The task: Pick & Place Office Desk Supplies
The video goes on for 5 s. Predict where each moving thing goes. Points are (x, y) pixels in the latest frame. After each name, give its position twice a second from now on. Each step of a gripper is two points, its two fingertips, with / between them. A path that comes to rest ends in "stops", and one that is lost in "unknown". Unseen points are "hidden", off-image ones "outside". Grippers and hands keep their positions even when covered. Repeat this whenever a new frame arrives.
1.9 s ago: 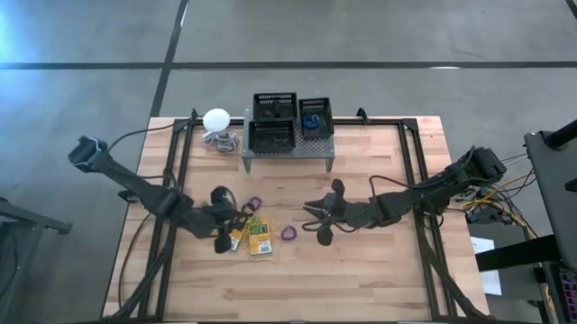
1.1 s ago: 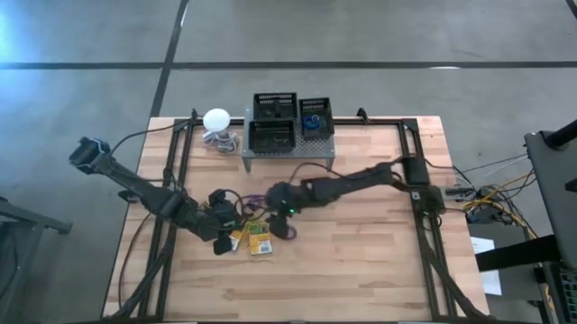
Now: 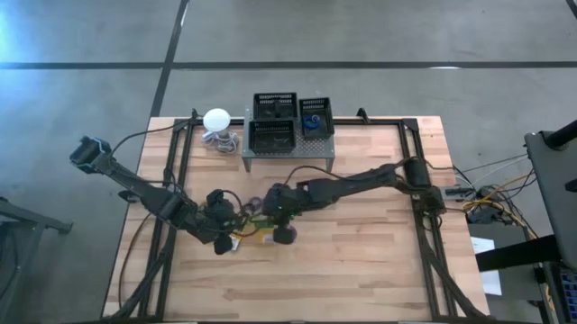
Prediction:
yellow crayon box: (261, 230) (270, 221) (277, 215) (281, 212) (280, 211) (277, 210) (274, 210) hidden hidden hidden hidden
green hair tie: (261, 222) (271, 216) (278, 212) hidden hidden hidden hidden hidden (280, 211) stops
robot's left gripper: (242, 217)/(243, 224) (257, 214)/(258, 222) (260, 202)/(261, 209) (260, 201)/(261, 209) (266, 199)/(268, 216) (287, 210)/(288, 222) (281, 213)/(281, 215) (267, 153)/(267, 155) (272, 124)/(273, 126) stops
robot's right gripper: (268, 220)/(268, 220) (288, 207)/(288, 207) (285, 206)/(285, 206) (286, 210)/(286, 210) (283, 205)/(283, 205) (284, 207)/(284, 207) (286, 207)/(287, 207) (306, 207)/(307, 203) (320, 211)/(320, 208) stops

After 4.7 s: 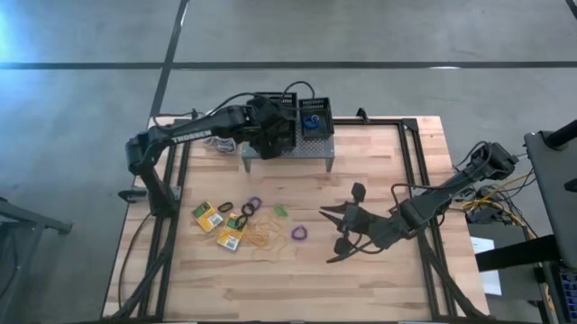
robot's left gripper: (271, 124)/(272, 128) (271, 124)/(272, 130) (270, 125)/(270, 126) (265, 120)/(267, 123) (263, 121)/(266, 125) (260, 118)/(262, 120) (257, 119)/(260, 121) (256, 117)/(262, 122) (264, 116)/(269, 120) (270, 115)/(271, 115) (259, 113)/(259, 113)

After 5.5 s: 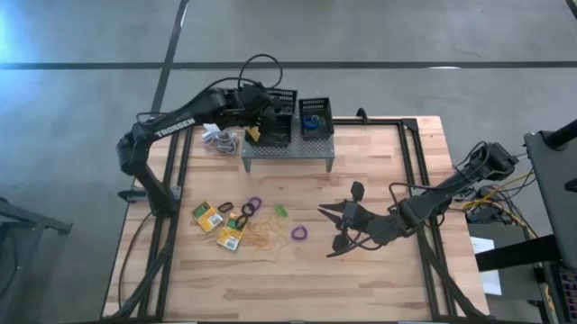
yellow crayon box: (254, 131) (258, 132) (261, 132) (263, 132) (262, 132) (261, 131) (267, 133) stops
robot's left gripper: (252, 112)/(252, 112) (266, 116)/(267, 116) (273, 113)/(279, 116) (267, 114)/(273, 120) (218, 115)/(218, 115) (231, 113)/(231, 113) (241, 121)/(241, 121) (243, 122)/(243, 122) (264, 104)/(264, 104) (265, 108)/(265, 108) (267, 112)/(267, 113)

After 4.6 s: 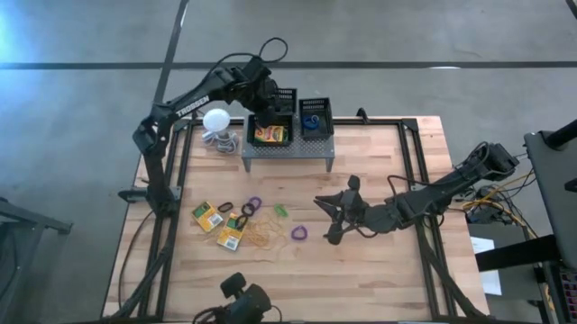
purple hair tie: (299, 233) (299, 233) (299, 233) (299, 233) (299, 233) (302, 233) (296, 195) (310, 131) (315, 120) (317, 124) (319, 128)
robot's left gripper: (266, 109)/(266, 109) (267, 112)/(267, 112) (268, 132)/(268, 132) (264, 213)/(264, 213) (257, 224)/(257, 224) stops
robot's right gripper: (315, 201)/(316, 198) (314, 202)/(315, 200) (317, 203)/(318, 201) (313, 222)/(314, 218) (295, 232)/(296, 223) (302, 229)/(302, 228) (299, 196)/(299, 196) (319, 113)/(319, 113) (321, 122)/(322, 121) (311, 122)/(316, 116) (286, 207)/(286, 201)

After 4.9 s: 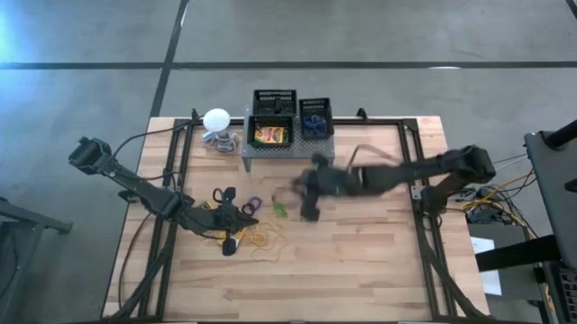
tan rubber band: (272, 224) (272, 224) (272, 224) (274, 224) (275, 179) (273, 103) (274, 106) (274, 108) stops
robot's left gripper: (258, 222)/(258, 222) (259, 221)/(259, 221) (259, 220)/(259, 220) (259, 220)/(259, 220) (259, 219)/(259, 219) (259, 218)/(259, 218) (259, 217)/(259, 217) (259, 217)/(259, 217) (259, 217)/(259, 217) (254, 217)/(254, 217) (231, 216)/(231, 217)
robot's right gripper: (289, 188)/(291, 182) (279, 235)/(280, 226) (276, 231)/(276, 227) (283, 230)/(283, 230) (281, 183)/(281, 183) (278, 105)/(278, 105) (278, 97)/(278, 97) (286, 98)/(289, 94) (282, 140)/(284, 134) (289, 202)/(289, 198) (301, 207)/(302, 204)

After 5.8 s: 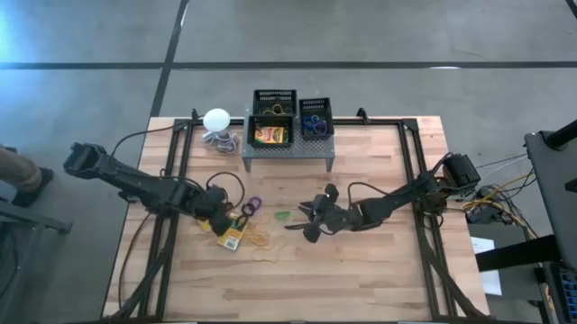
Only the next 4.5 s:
yellow crayon box: (207, 217) (207, 217) (207, 217) (207, 217) (209, 215) (221, 215) (240, 217) (257, 224) (263, 226) (282, 209)
robot's left gripper: (217, 213)/(222, 218) (203, 208)/(210, 213) (204, 197)/(211, 202) (200, 198)/(206, 202) (202, 201)/(202, 202) (211, 195)/(211, 195) (241, 212)/(241, 213) (254, 221)/(254, 221) (261, 218)/(261, 223) (268, 226)/(266, 236)
robot's right gripper: (299, 206)/(300, 204) (299, 206)/(300, 204) (299, 205)/(300, 203) (299, 205)/(300, 203) (299, 205)/(300, 203) (291, 211)/(292, 207) (269, 225)/(269, 213) (258, 237)/(256, 224) (261, 231)/(261, 230) (278, 217)/(278, 215)

